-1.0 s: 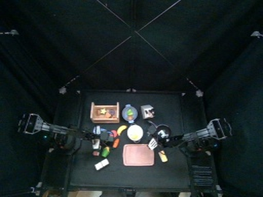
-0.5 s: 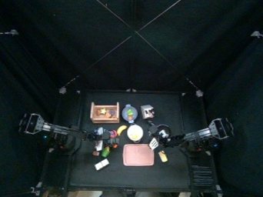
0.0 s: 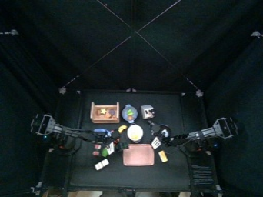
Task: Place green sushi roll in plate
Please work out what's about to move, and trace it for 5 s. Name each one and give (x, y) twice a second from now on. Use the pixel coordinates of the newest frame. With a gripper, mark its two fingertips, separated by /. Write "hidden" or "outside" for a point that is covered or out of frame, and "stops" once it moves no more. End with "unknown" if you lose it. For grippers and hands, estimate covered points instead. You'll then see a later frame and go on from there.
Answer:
dark green sushi roll: (122, 146) (133, 150) (135, 147) (137, 145) (137, 140) (137, 140) (139, 139) (138, 135) (134, 140) (135, 147) (135, 153)
left gripper: (122, 149)/(122, 143) (134, 153)/(131, 147) (137, 150)/(133, 145) (139, 147)/(135, 142) (139, 142)/(134, 138) (139, 142)/(135, 138) (141, 140)/(136, 136) (141, 136)/(136, 133) (136, 141)/(131, 139) (138, 148)/(132, 146) (138, 154)/(132, 153)
right gripper: (151, 142)/(150, 134) (157, 141)/(155, 134) (157, 143)/(156, 136) (158, 144)/(157, 137) (157, 144)/(157, 137) (157, 144)/(157, 137) (157, 144)/(157, 137) (157, 144)/(157, 137) (157, 144)/(157, 137) (158, 144)/(157, 137) (158, 146)/(157, 139)

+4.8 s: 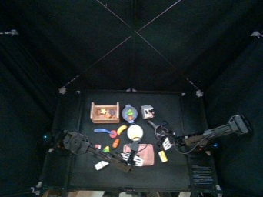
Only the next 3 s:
left gripper: (137, 153)/(131, 151) (139, 156)/(133, 155) (140, 156)/(133, 154) (141, 155)/(132, 152) (142, 155)/(133, 150) (140, 152)/(133, 143) (135, 141)/(132, 131)
right gripper: (159, 144)/(157, 137) (157, 148)/(157, 142) (156, 149)/(157, 143) (156, 150)/(157, 143) (156, 150)/(157, 144) (155, 150)/(156, 144) (156, 145)/(157, 138)

